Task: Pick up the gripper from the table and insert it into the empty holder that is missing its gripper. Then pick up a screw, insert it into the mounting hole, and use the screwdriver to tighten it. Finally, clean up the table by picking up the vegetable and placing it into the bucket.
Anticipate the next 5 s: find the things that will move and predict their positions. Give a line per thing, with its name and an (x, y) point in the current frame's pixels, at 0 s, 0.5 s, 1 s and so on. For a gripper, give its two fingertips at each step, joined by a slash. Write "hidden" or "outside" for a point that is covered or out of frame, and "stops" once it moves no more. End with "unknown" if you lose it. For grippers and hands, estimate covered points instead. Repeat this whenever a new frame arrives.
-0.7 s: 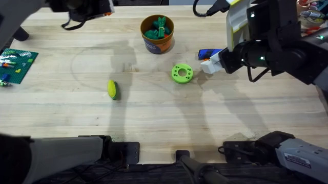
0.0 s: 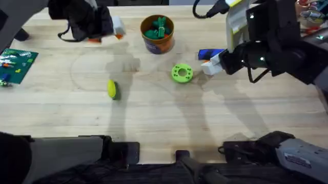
yellow-green toy vegetable: (113, 89) (113, 89) (113, 89) (115, 88) (122, 63) (132, 21) (144, 22) (150, 27) (148, 26) stops
left gripper: (98, 42)/(120, 39) (101, 73)/(126, 66) (104, 92)/(130, 83) (109, 92)/(126, 86) (118, 63)/(128, 60) (127, 19)/(137, 17) (140, 21)/(149, 18) (143, 26)/(158, 22) (137, 23)/(164, 17) (124, 18)/(154, 14) (112, 13)/(144, 11)

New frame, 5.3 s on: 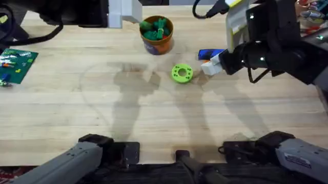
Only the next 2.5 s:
left gripper: (104, 10)/(138, 9) (104, 10)/(138, 9) (104, 10)/(138, 9) (104, 11)/(138, 10) (95, 23)/(132, 22) (89, 33)/(127, 33)
right gripper: (203, 61)/(230, 47) (203, 61)/(230, 47) (203, 61)/(230, 47) (203, 61)/(230, 48) (213, 61)/(240, 48) (222, 61)/(251, 50)

